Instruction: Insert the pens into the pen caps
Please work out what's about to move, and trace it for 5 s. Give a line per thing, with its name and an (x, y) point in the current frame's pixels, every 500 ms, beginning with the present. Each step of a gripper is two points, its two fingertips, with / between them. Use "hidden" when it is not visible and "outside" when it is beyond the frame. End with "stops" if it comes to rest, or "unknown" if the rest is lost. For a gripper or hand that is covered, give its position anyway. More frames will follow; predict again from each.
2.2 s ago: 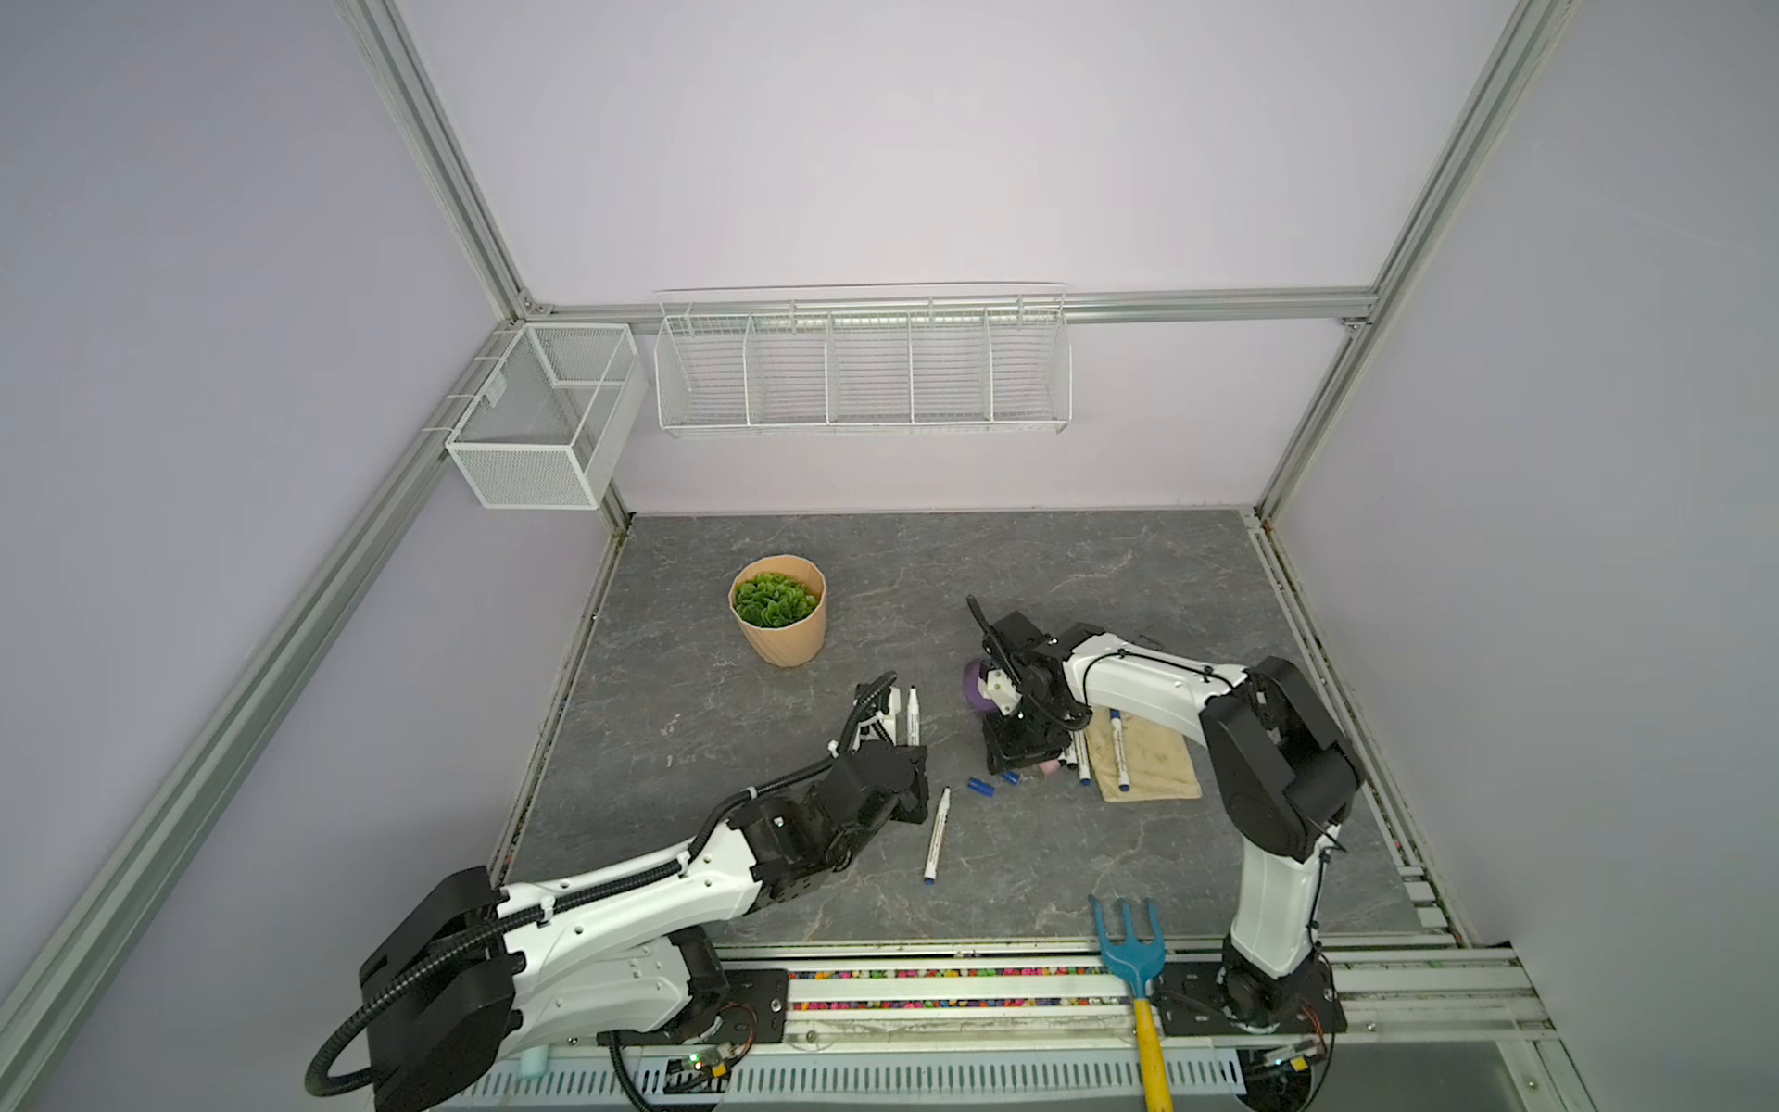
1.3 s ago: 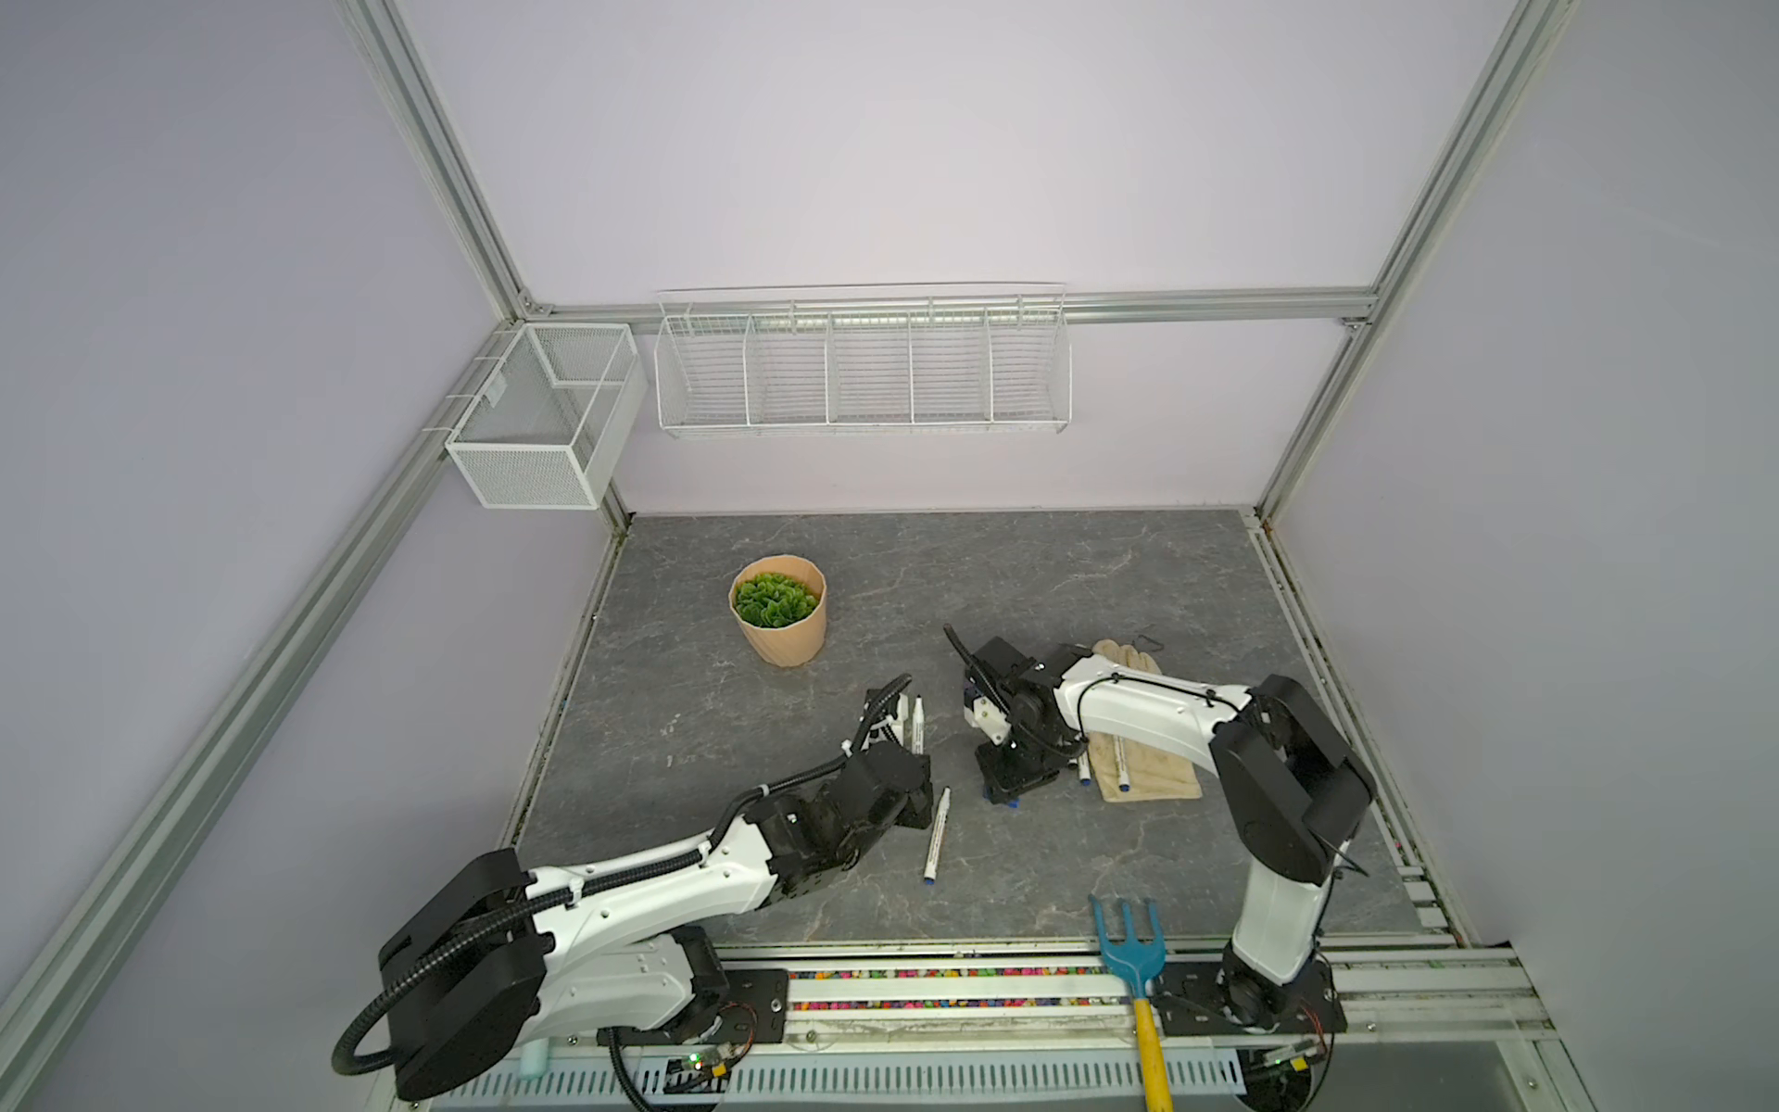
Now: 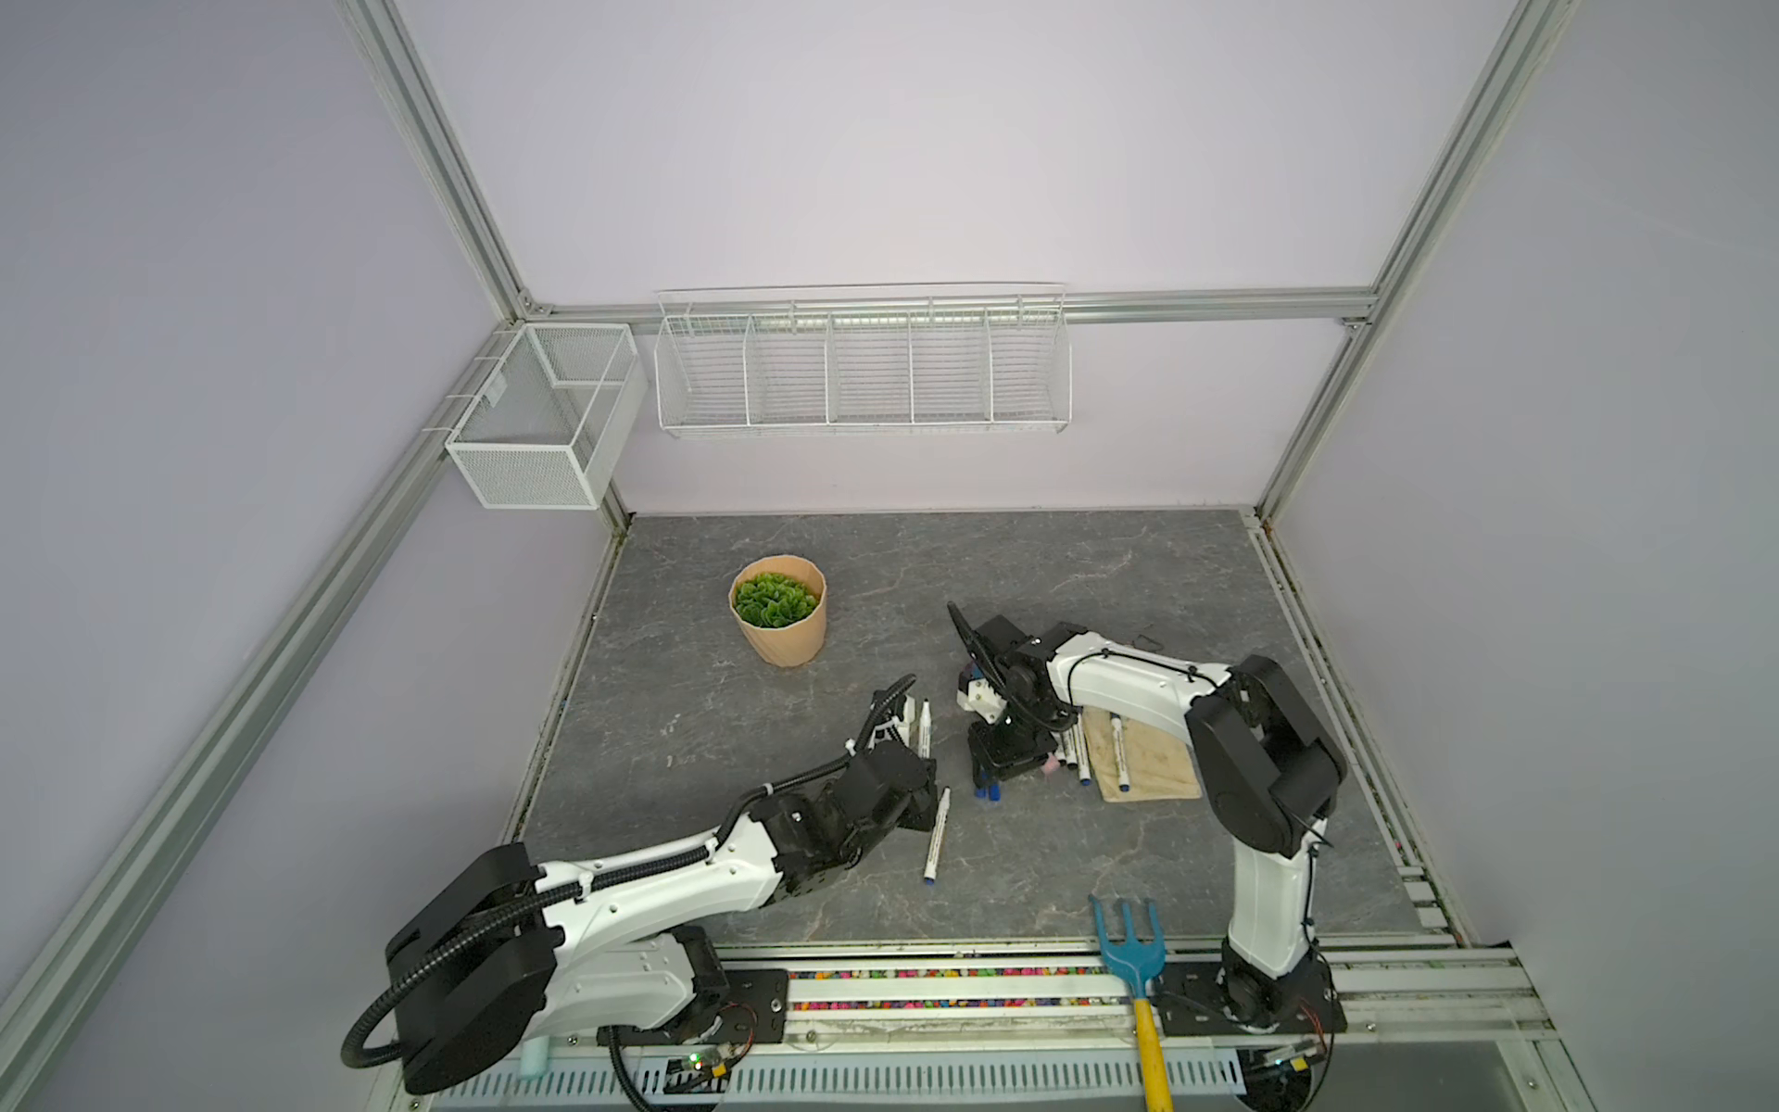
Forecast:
white marker pen: (923, 745) (923, 745) (923, 745) (942, 747) (962, 750) (967, 751) (967, 754) (970, 757) (967, 763) (958, 766) (972, 757)
blue pen cap: (992, 787) (992, 787) (1006, 790) (993, 749) (979, 709) (976, 700) (976, 706) (976, 713) stops
robot's left gripper: (924, 765)/(930, 766) (924, 765)/(930, 766) (924, 765)/(930, 766) (953, 772)/(959, 773) (969, 773)/(974, 775) (968, 773)/(974, 775) (969, 771)/(975, 773) (971, 766)/(977, 769) (969, 774)/(975, 776) (958, 772)/(964, 775) (986, 756)/(991, 759)
robot's right gripper: (978, 784)/(1002, 777) (988, 784)/(1007, 778) (997, 783)/(1004, 780) (988, 685)/(993, 684) (970, 680)/(975, 679) (970, 682)/(974, 681) (970, 688)/(975, 686) (974, 698)/(978, 697) (974, 715)/(977, 714) stops

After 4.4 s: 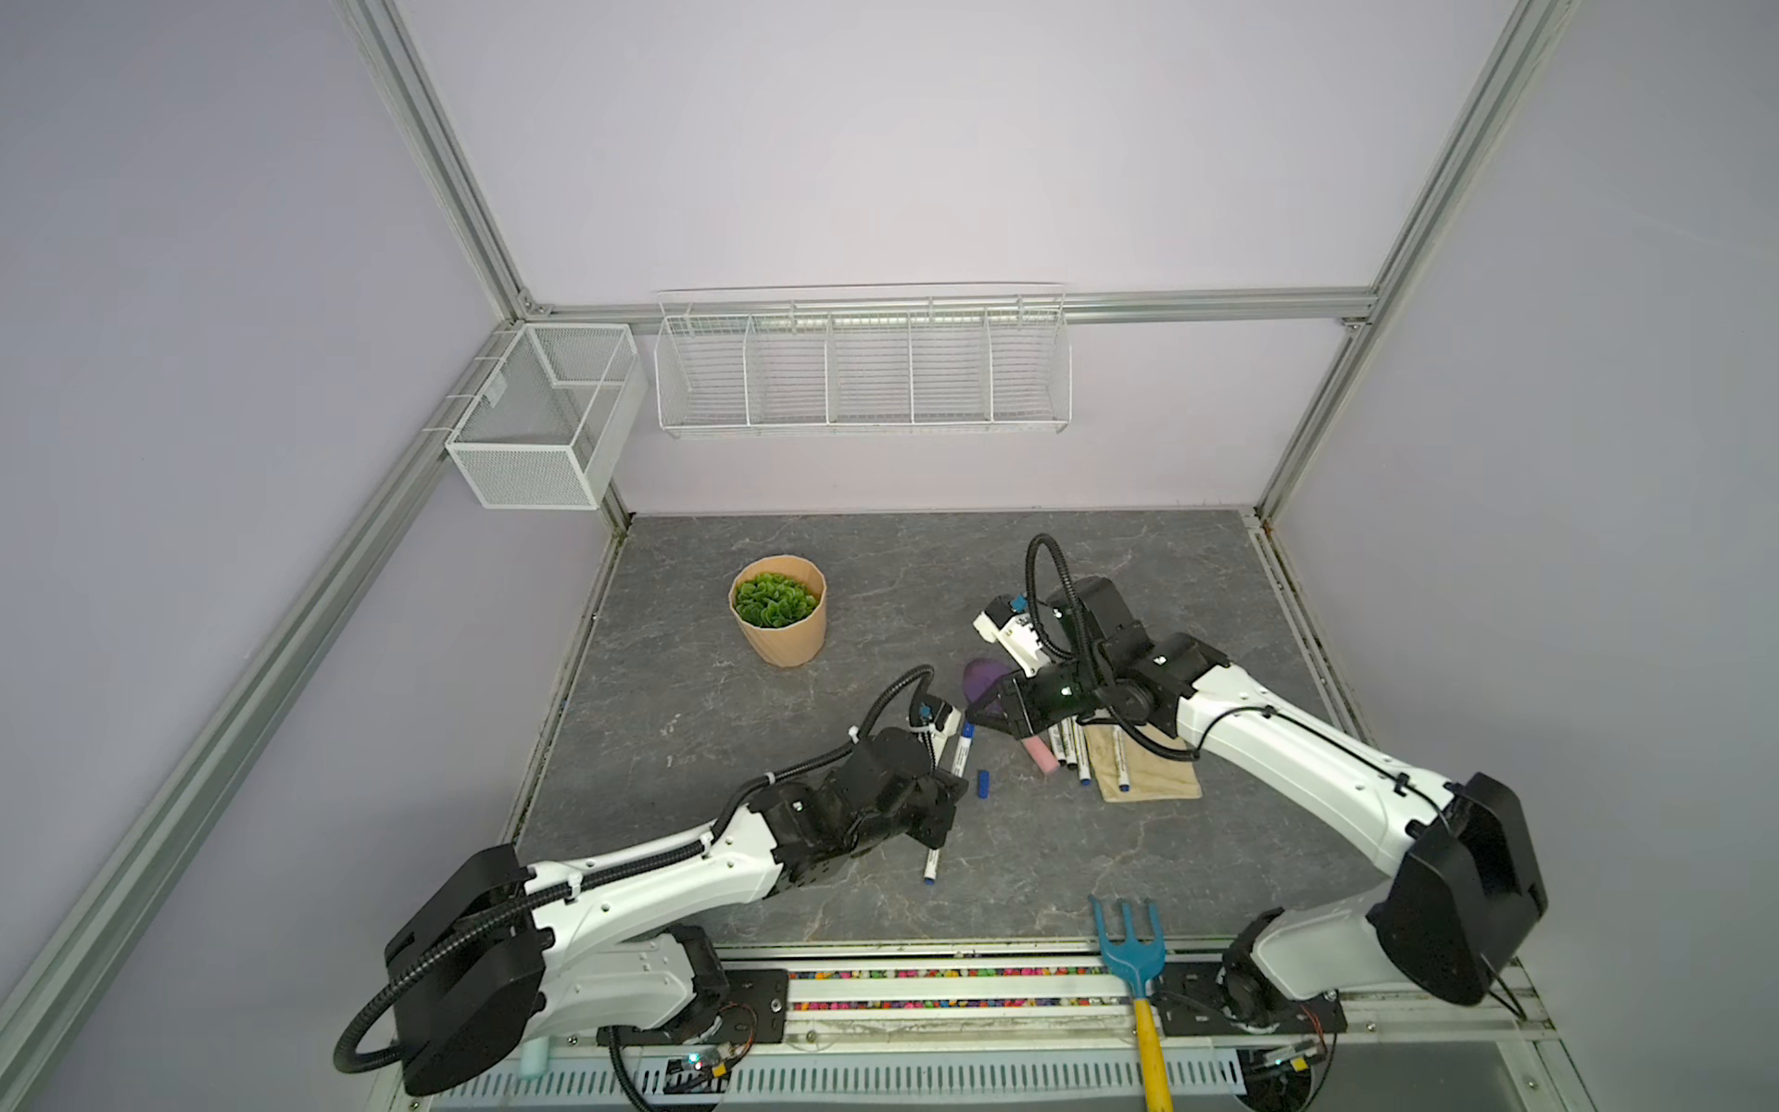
white marker pen: (956, 767) (967, 759) (993, 747) (1069, 741) (1134, 746) stops
white marker pen: (937, 834) (937, 834) (937, 834) (937, 834) (937, 834) hidden hidden hidden (970, 767) stops
blue pen cap: (967, 728) (970, 726) hidden hidden hidden hidden (1137, 709) (1137, 709) hidden hidden hidden
robot's left gripper: (957, 777)/(963, 780) (968, 774)/(974, 776) (1008, 745)/(1013, 748) (969, 749)/(984, 754) (905, 802)/(916, 805) (900, 809)/(920, 814) (902, 828)/(938, 839) (934, 842)/(943, 846) (962, 788)/(967, 790) (969, 757)/(975, 758) (969, 755)/(979, 758)
robot's right gripper: (969, 722)/(973, 720) (971, 717)/(978, 714) (982, 726)/(988, 724) (1051, 701)/(1058, 702) (1138, 733)/(1146, 733) (1127, 742)/(1150, 744) (1133, 697)/(1165, 702) (1117, 699)/(1146, 704) (1004, 731)/(1030, 727) (961, 725)/(967, 723) (959, 725)/(964, 725)

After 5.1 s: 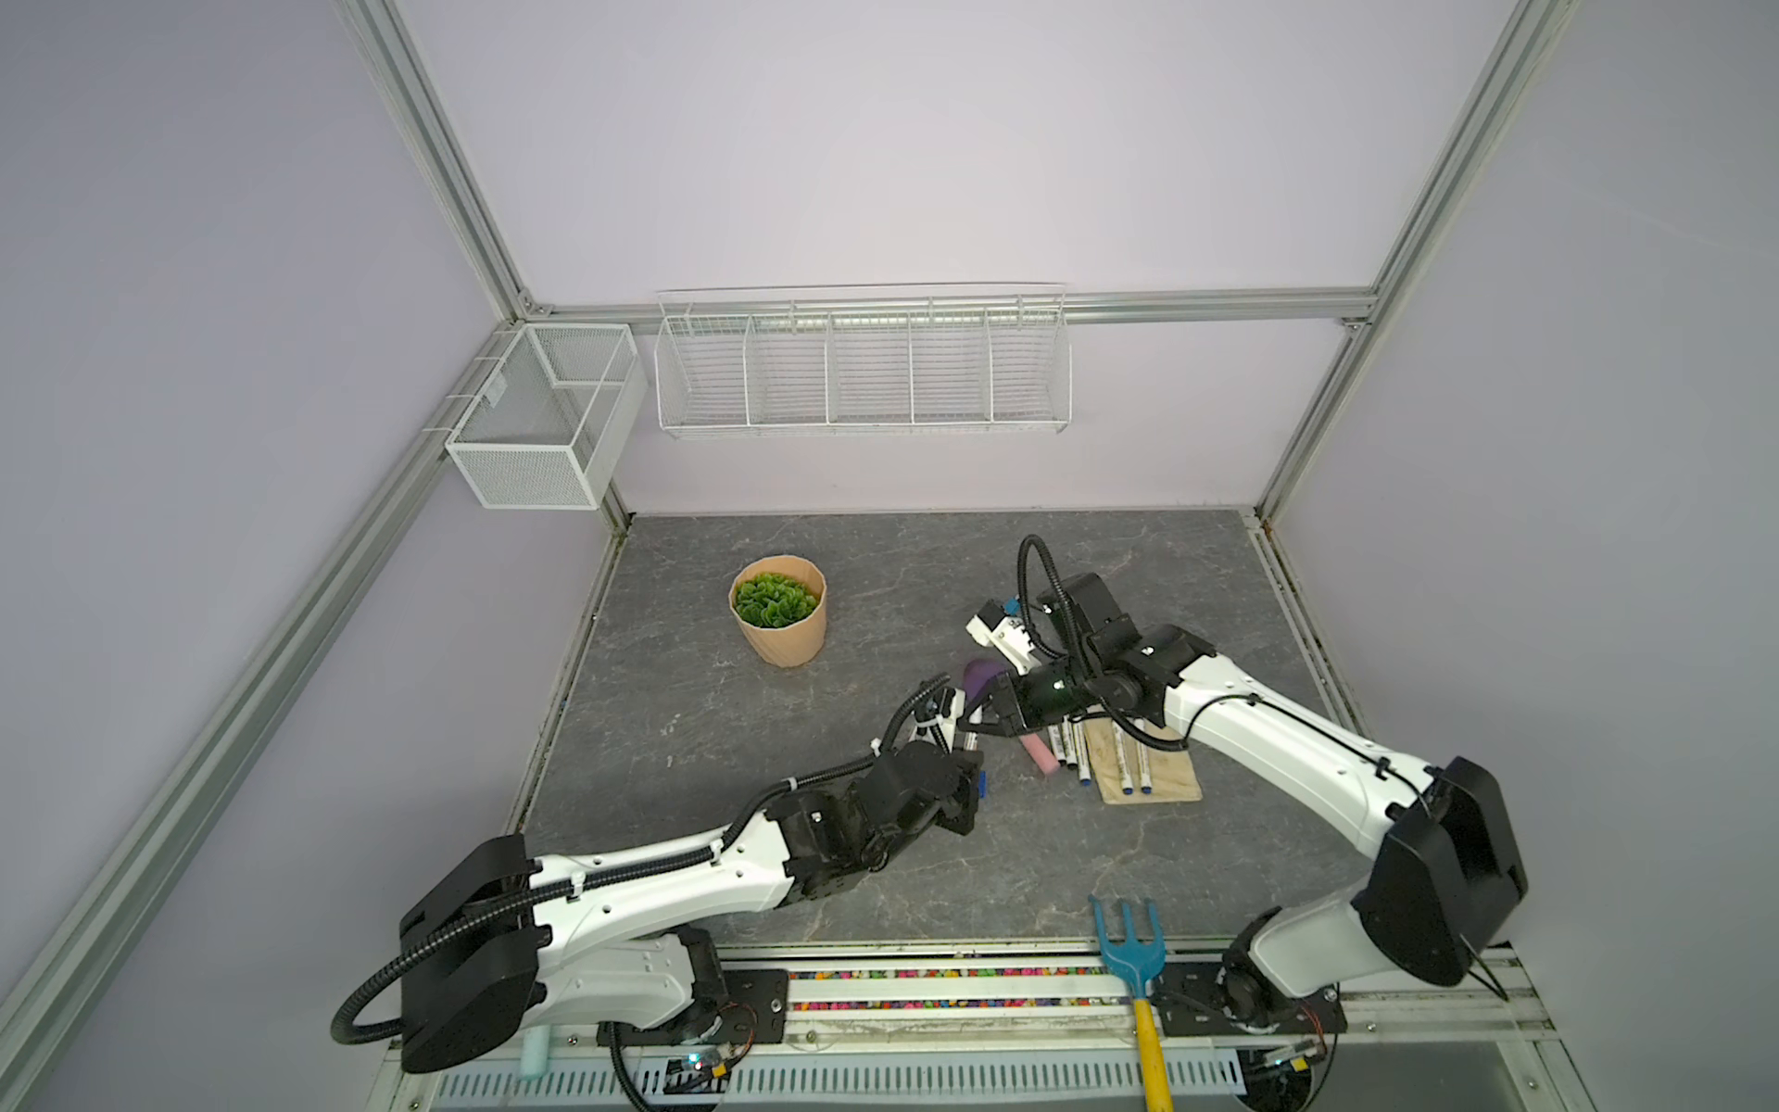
white marker pen: (967, 756) (921, 752) (874, 749) (868, 748) (874, 748) (875, 748) (874, 748) (876, 749) stops
blue pen cap: (981, 784) (979, 784) (976, 784) (976, 784) (976, 784) hidden hidden hidden (978, 789) (1016, 841) (1034, 881)
robot's left gripper: (971, 755)/(978, 757) (899, 750)/(906, 750) (871, 760)/(879, 760) (868, 764)/(875, 764) (876, 765)/(883, 765) stops
robot's right gripper: (959, 725)/(964, 724) (987, 754)/(1011, 749) (968, 762)/(993, 754) (980, 763)/(997, 756) (1008, 803)/(1025, 793) (980, 803)/(997, 792) (945, 779)/(965, 765) (951, 764)/(971, 752) (979, 771)/(997, 761) (1012, 799)/(1038, 781) (1055, 893)/(1082, 866)

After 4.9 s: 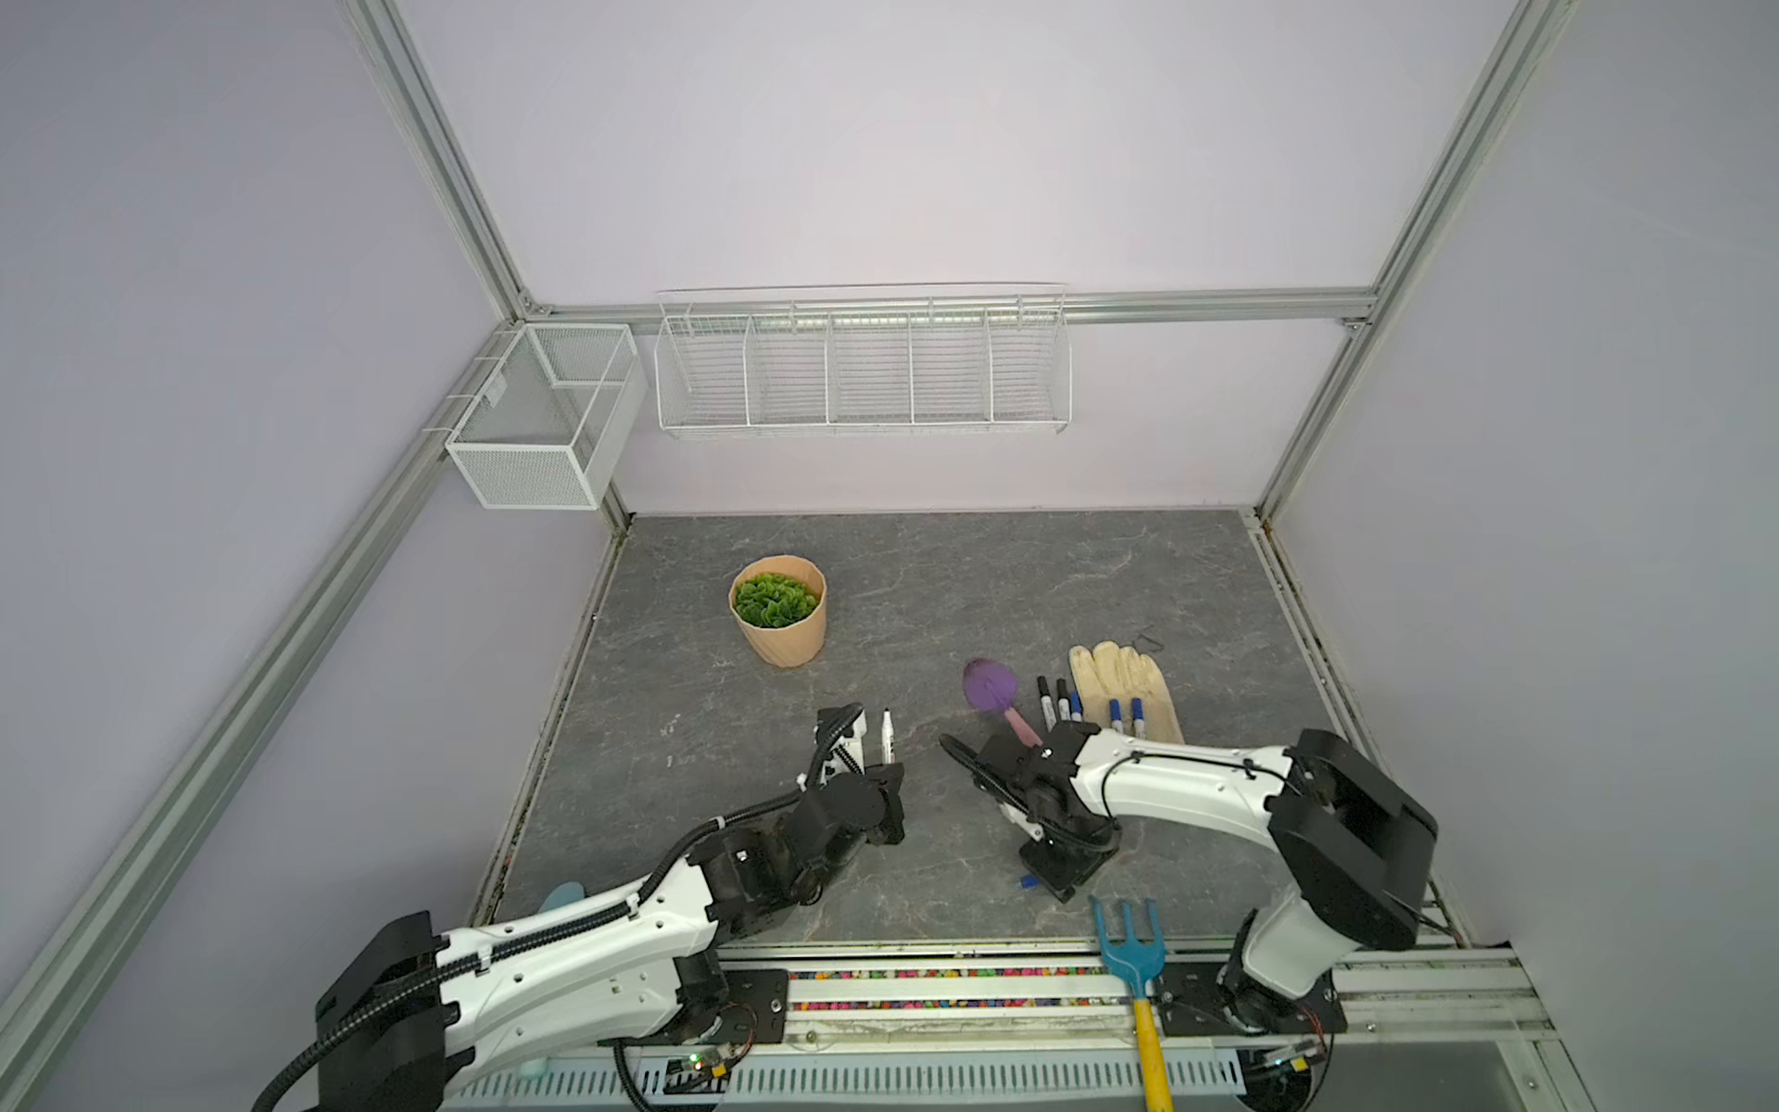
white marker pen: (887, 753) (887, 756) (892, 754) (908, 757) (931, 760) (954, 764) (959, 766) (959, 767) (955, 763) (963, 772) (967, 783)
blue pen cap: (1034, 881) hidden hidden hidden hidden (973, 720) (973, 721) (973, 723) (966, 723) (976, 735) (984, 750)
robot's left gripper: (891, 770)/(898, 770) (889, 772)/(896, 773) (893, 769)/(900, 769) (919, 777)/(926, 779) (956, 786)/(963, 789) (958, 785)/(964, 788) (958, 785)/(965, 788) (958, 787)/(965, 790) (955, 777)/(962, 780) (964, 780)/(971, 783) (963, 795)/(969, 800)
robot's right gripper: (1059, 892)/(1087, 865) (1029, 882)/(1054, 853) (1018, 862)/(1029, 848) (998, 771)/(1003, 767) (979, 684)/(984, 683) (965, 705)/(971, 704) (966, 687)/(971, 686) (965, 705)/(970, 704) (961, 708)/(965, 707) (978, 720)/(981, 719) (984, 740)/(987, 739)

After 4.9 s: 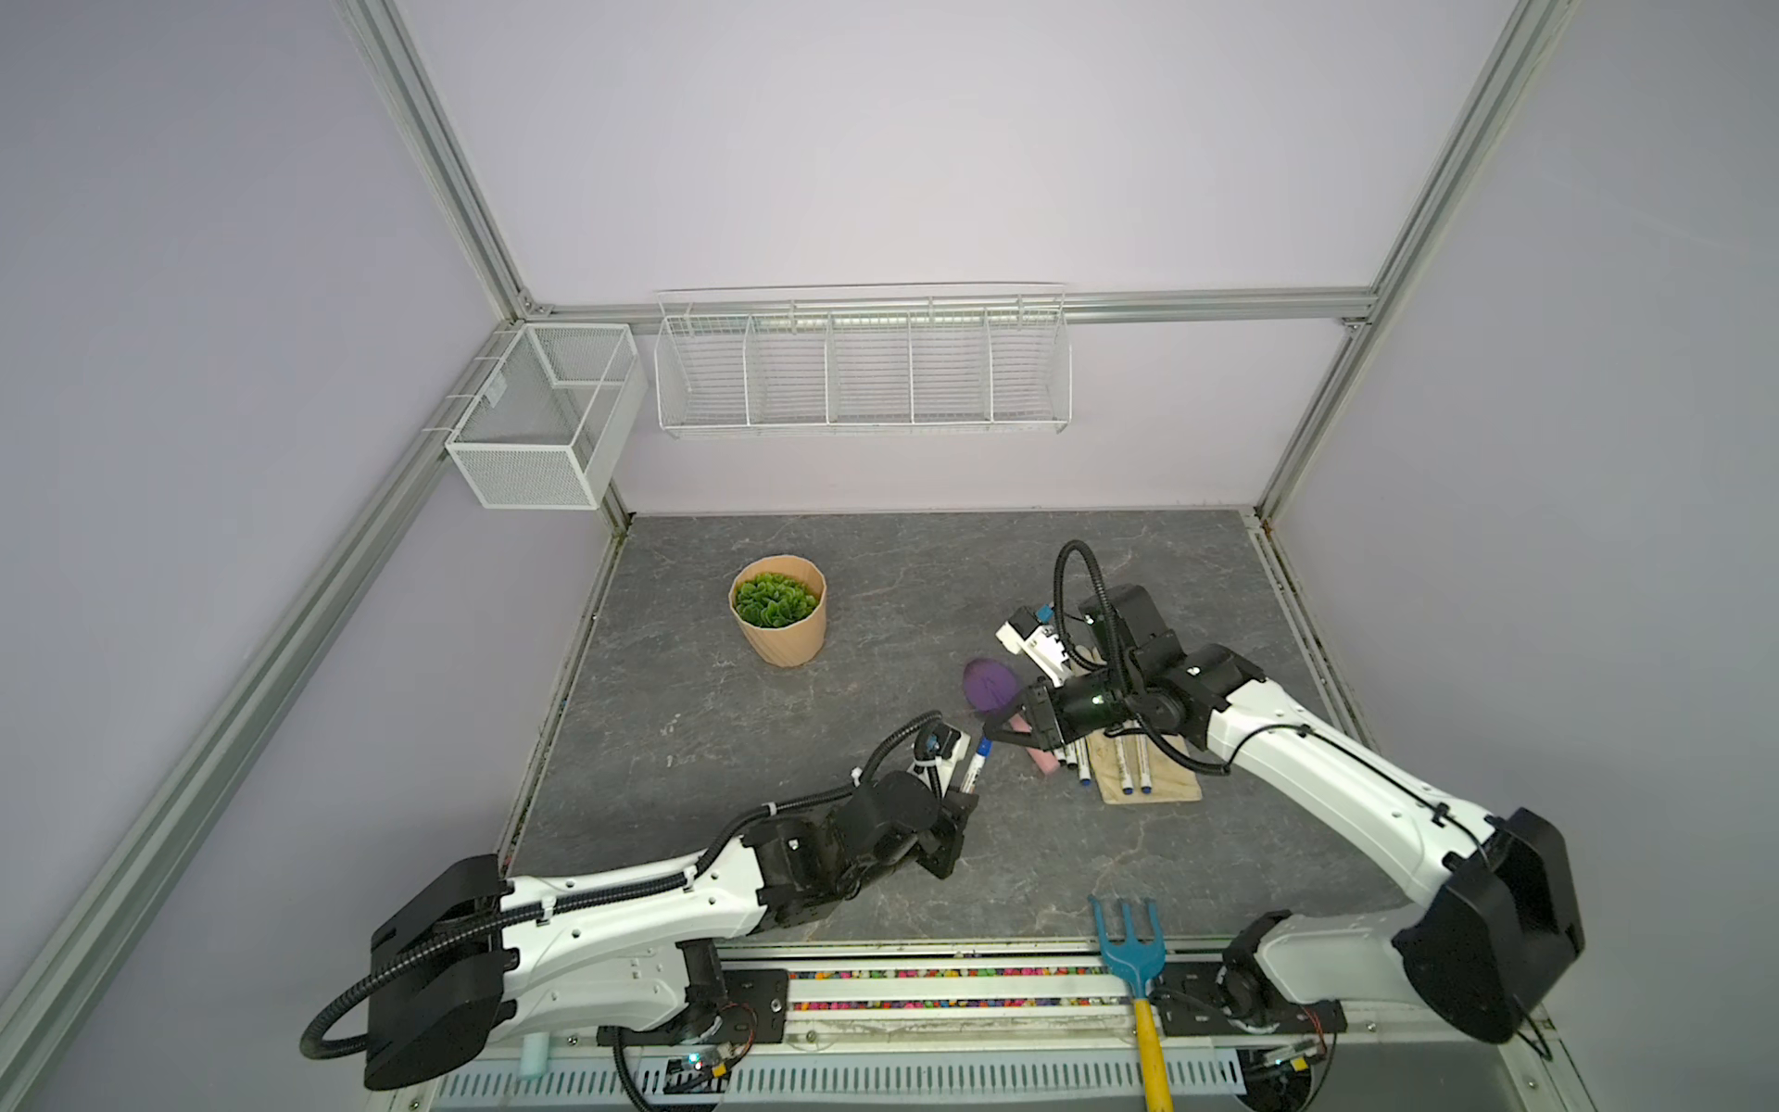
white marker pen: (967, 781) (967, 790) (963, 799) (973, 778) (989, 762) (1031, 735) (1078, 706) (1090, 719) (1102, 732) stops
blue pen cap: (984, 748) (984, 759) (977, 771) (985, 748) (996, 722) hidden hidden hidden hidden (1104, 703) (1104, 703)
robot's left gripper: (965, 792)/(972, 796) (964, 799)/(971, 804) (962, 810)/(968, 815) (974, 790)/(980, 793) (996, 756)/(1003, 759) (998, 744)/(1004, 748) (955, 723)/(991, 734) (916, 736)/(953, 743) (904, 738)/(946, 745) (753, 685)/(804, 672) (611, 729)/(679, 690)
robot's right gripper: (986, 736)/(989, 736) (987, 748)/(990, 748) (978, 765)/(982, 764) (985, 736)/(988, 736) (977, 719)/(987, 718) (987, 712)/(991, 712) (1079, 670)/(1087, 671) (1127, 708)/(1136, 709) (1097, 709)/(1117, 712) (1179, 647)/(1230, 662) (1180, 683)/(1244, 690)

